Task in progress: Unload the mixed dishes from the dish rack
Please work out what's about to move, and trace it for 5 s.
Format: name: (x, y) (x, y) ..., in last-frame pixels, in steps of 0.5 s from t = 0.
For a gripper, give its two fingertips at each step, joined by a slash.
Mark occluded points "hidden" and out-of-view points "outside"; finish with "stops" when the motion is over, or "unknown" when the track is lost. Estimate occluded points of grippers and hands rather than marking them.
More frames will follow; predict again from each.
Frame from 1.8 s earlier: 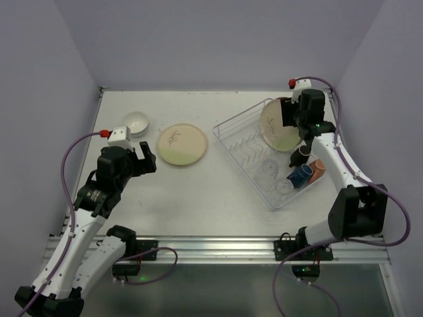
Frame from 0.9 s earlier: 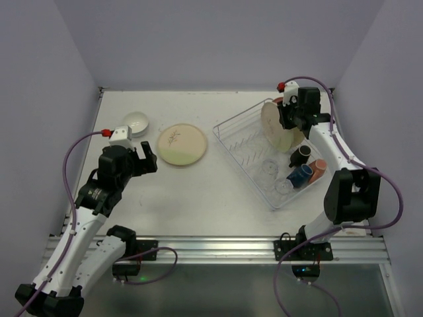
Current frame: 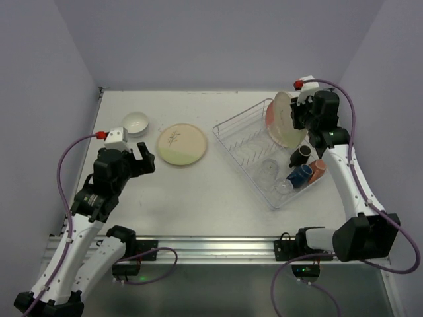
cream and green plate: (290, 120) (280, 126) (259, 143) (251, 150) (235, 143) (194, 131) (174, 134) (181, 141) stops
robot's left gripper: (129, 159)/(153, 156) (154, 150)/(174, 149) (214, 155)/(223, 154) (230, 151)/(232, 150) (224, 153)/(225, 152) (177, 138)/(179, 136) (164, 147)/(166, 145) (170, 144)/(171, 142) (165, 153)/(177, 141) (155, 153)/(172, 141) (140, 141)/(164, 138)
robot's right gripper: (292, 113)/(296, 112) (291, 122)/(294, 123) (276, 137)/(277, 138) (267, 142)/(268, 142) (262, 135)/(267, 138) (272, 136)/(286, 140) (273, 157)/(290, 150) (267, 164)/(283, 155) (267, 165)/(283, 156) (270, 156)/(289, 154) (284, 137)/(307, 141)

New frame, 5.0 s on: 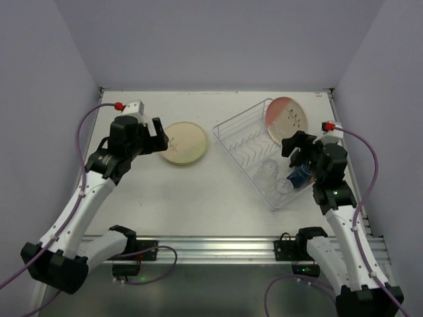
cream and pink plate: (286, 122) (286, 122) (286, 123) (284, 123) (284, 124) (288, 118) (285, 117) (264, 138) (256, 144) (251, 145) (206, 130)
robot's left gripper: (143, 141)/(167, 138) (135, 158)/(159, 157) (140, 159)/(164, 158) (142, 159)/(165, 159) (142, 159)/(166, 159) (140, 159)/(164, 158) (141, 157)/(165, 156) (202, 155)/(212, 152) (232, 147)/(236, 144) (234, 146)/(235, 145) (199, 129)/(200, 127)
robot's right gripper: (284, 139)/(307, 144) (293, 99)/(318, 95) (288, 117)/(306, 111) (286, 119)/(292, 116) (286, 119)/(289, 118) (292, 112)/(295, 111) (298, 113)/(301, 113) (279, 135)/(280, 136) (271, 138)/(271, 139) (266, 136)/(266, 138) (267, 135)/(273, 140)

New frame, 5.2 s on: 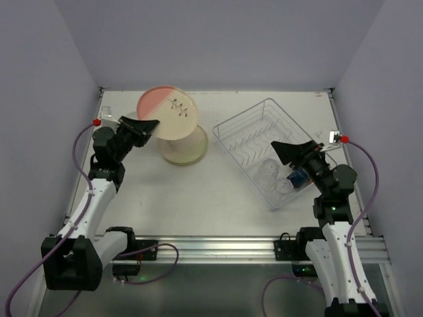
cream and pink plate: (168, 113) (170, 133) (177, 141) (181, 141) stops
robot's left gripper: (157, 123)/(158, 121) (159, 144)/(160, 141) (165, 148)/(167, 145) (166, 151)/(179, 139) (164, 151)/(181, 141) (159, 147)/(177, 138) (142, 139)/(165, 134) (132, 160)/(157, 158) (135, 159)/(159, 157) stops
robot's right gripper: (273, 142)/(283, 143) (269, 171)/(281, 163) (266, 175)/(279, 167) (265, 177)/(280, 169) (267, 178)/(281, 170) (268, 174)/(284, 167) (281, 160)/(301, 163) (282, 148)/(300, 154) (295, 138)/(313, 154) (301, 137)/(317, 152) (297, 145)/(310, 156)

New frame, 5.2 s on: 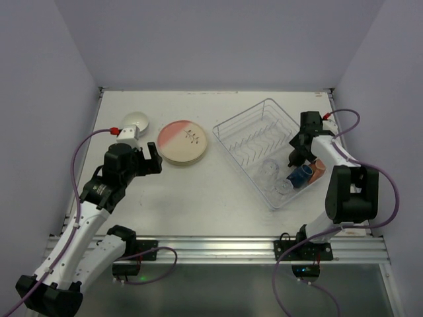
dark brown mug: (299, 156) (298, 154) (299, 148) (291, 141) (267, 148) (245, 156) (230, 164) (216, 173) (208, 178) (212, 176) (213, 175)
robot's left gripper: (137, 160)/(161, 158) (137, 160)/(161, 159) (137, 160)/(161, 158) (164, 155)/(182, 158) (227, 156)/(232, 159) (247, 152)/(249, 155) (247, 154)/(247, 154) (214, 161)/(214, 161) (217, 178)/(217, 179) (221, 178)/(222, 178) (212, 170)/(230, 180)
robot's right gripper: (297, 147)/(308, 157) (297, 147)/(307, 156) (300, 140)/(310, 150) (290, 128)/(300, 136) (257, 147)/(260, 145) (249, 153)/(251, 147) (250, 155)/(252, 147) (278, 137)/(296, 141) (295, 148)/(319, 157) stops

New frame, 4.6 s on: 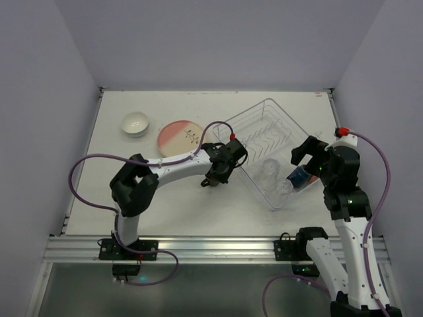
salmon pink mug: (316, 170) (316, 170) (316, 170) (316, 170) (315, 170) (312, 169) (311, 168) (311, 168) (311, 165) (313, 163) (308, 158)
robot's left gripper: (219, 178)/(222, 180) (209, 161)/(230, 172) (150, 167)/(175, 170) (151, 169)/(175, 173) (154, 169)/(178, 172) (154, 169)/(179, 173) (154, 170)/(179, 174) (154, 169)/(178, 173) (150, 166)/(175, 169) stops
robot's right gripper: (294, 150)/(317, 159) (292, 148)/(315, 158) (299, 151)/(319, 167) (310, 150)/(330, 166) (310, 155)/(328, 168) (308, 158)/(321, 168) (307, 159)/(319, 167) (307, 158)/(320, 166) (310, 154)/(323, 163) (313, 150)/(326, 159) (314, 149)/(327, 158)

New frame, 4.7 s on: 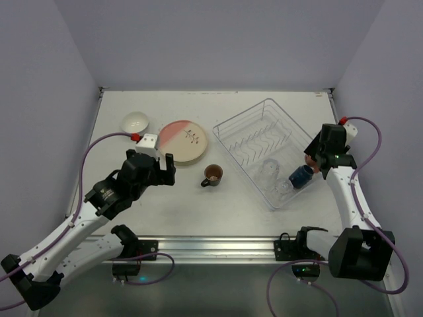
salmon pink mug: (314, 162) (302, 154) (291, 145) (265, 151) (245, 154) (239, 157) (219, 160) hidden (222, 204) stops
dark blue mug: (301, 176) (306, 174) (311, 173) stops
robot's left gripper: (150, 166)/(174, 169) (150, 165)/(174, 169) (150, 165)/(175, 168) (199, 153)/(213, 161) (228, 157)/(233, 167) (239, 163)/(239, 164) (222, 162)/(223, 162) (230, 201)/(232, 203) (227, 210)/(229, 212) (222, 197)/(236, 210) (202, 168)/(224, 182)
robot's right gripper: (313, 150)/(326, 159) (316, 146)/(329, 155) (303, 139)/(316, 147) (266, 148)/(272, 151) (249, 153)/(249, 152) (244, 159)/(243, 156) (253, 148)/(265, 148) (286, 155)/(310, 163) (294, 155)/(318, 164) (292, 155)/(317, 164) (299, 154)/(320, 169)

